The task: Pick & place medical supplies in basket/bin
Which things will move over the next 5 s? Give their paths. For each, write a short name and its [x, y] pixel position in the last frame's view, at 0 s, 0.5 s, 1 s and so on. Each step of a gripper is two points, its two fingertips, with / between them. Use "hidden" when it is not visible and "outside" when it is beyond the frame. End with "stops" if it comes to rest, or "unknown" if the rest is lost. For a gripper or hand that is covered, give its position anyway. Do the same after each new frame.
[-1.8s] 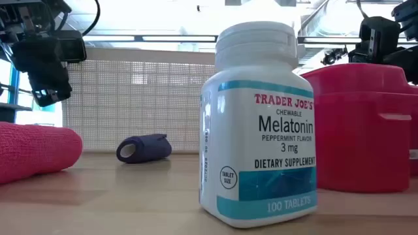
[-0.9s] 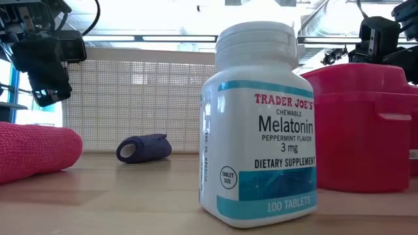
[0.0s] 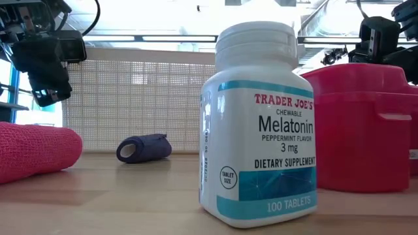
robot's left gripper: [69, 93]/[65, 80] [69, 93]/[65, 80] [69, 93]/[65, 80] [74, 91]/[74, 77] [89, 93]/[93, 81] [123, 10]/outside outside outside outside outside outside
robot's right gripper: [321, 91]/[321, 91] [321, 91]/[321, 91] [321, 91]/[321, 91] [321, 91]/[321, 91] [321, 91]/[321, 91] [317, 59]/[317, 59] [312, 37]/[312, 37] outside outside outside outside/[390, 42]

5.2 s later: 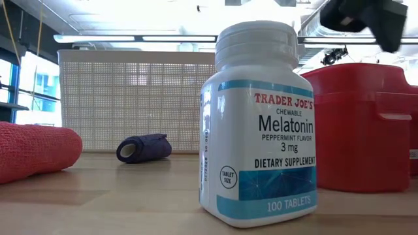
red plastic sharps container: [364, 127] [364, 127] [358, 127] [310, 80] [262, 33] [234, 5] hidden hidden hidden hidden hidden
robot's left gripper: outside outside outside outside outside outside outside outside outside outside [32, 7]/outside
robot's right gripper: outside/[406, 51] outside outside [400, 14]/[394, 18] outside outside outside outside outside outside outside

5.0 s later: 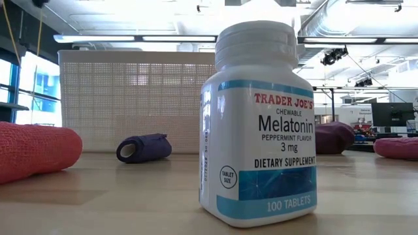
pinkish-red bandage roll: [34, 151] [34, 151] [34, 151] [36, 151] [37, 151] [37, 151] [37, 151] [61, 156] [51, 156] [60, 158] [57, 158]
navy bandage roll: [144, 148] [144, 148] [144, 148] [144, 148] [144, 148] [144, 148] [144, 148] [148, 149] [156, 148] [185, 146] hidden
robot's left gripper: [32, 7]/outside outside outside outside outside outside outside outside outside outside outside
robot's right gripper: outside outside outside outside/[226, 22] [199, 15]/[210, 46] [125, 18]/[139, 48] [74, 69]/[106, 110] [78, 109]/[118, 144] [99, 123]/[144, 158] [110, 52]/[141, 83] [79, 102]/[111, 135]

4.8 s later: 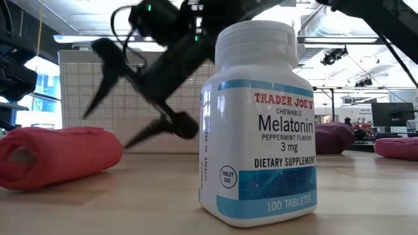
white and blue box: hidden hidden hidden [47, 127] [74, 66] [146, 13] [177, 13] [169, 32] [161, 50] hidden hidden
robot's right gripper: [90, 111]/[124, 142] [44, 122]/[80, 164] [32, 95]/[60, 140] [45, 107]/[59, 129] [63, 39]/[71, 61] outside [184, 1]/[188, 10] [170, 32]/[174, 40] [168, 54]/[171, 61] [173, 75]/[176, 82] [173, 76]/[177, 86]

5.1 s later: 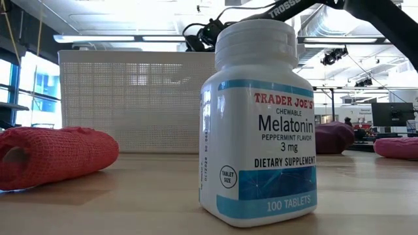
robot's left gripper: outside outside outside outside outside [159, 47]/[165, 43] [134, 92]/[136, 92] [114, 102]/[114, 102] [109, 113]/[109, 113] [123, 118]/[122, 118] [136, 111]/[136, 111]
robot's right gripper: [173, 76]/[177, 86] [167, 46]/[171, 58] [175, 6]/[176, 18] outside outside outside outside outside outside outside outside

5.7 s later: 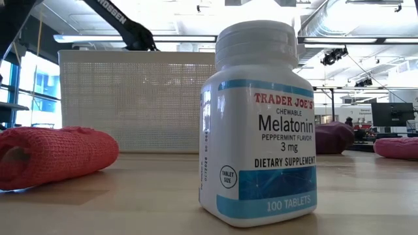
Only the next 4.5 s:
robot's left gripper: [121, 122]/[121, 122] [127, 122]/[127, 122] [125, 118]/[125, 119] [138, 95]/[139, 95] [159, 72]/[160, 72] [201, 30]/[202, 27] outside [247, 38]/[239, 31] [252, 80]/[244, 84] [251, 87]/[243, 94]

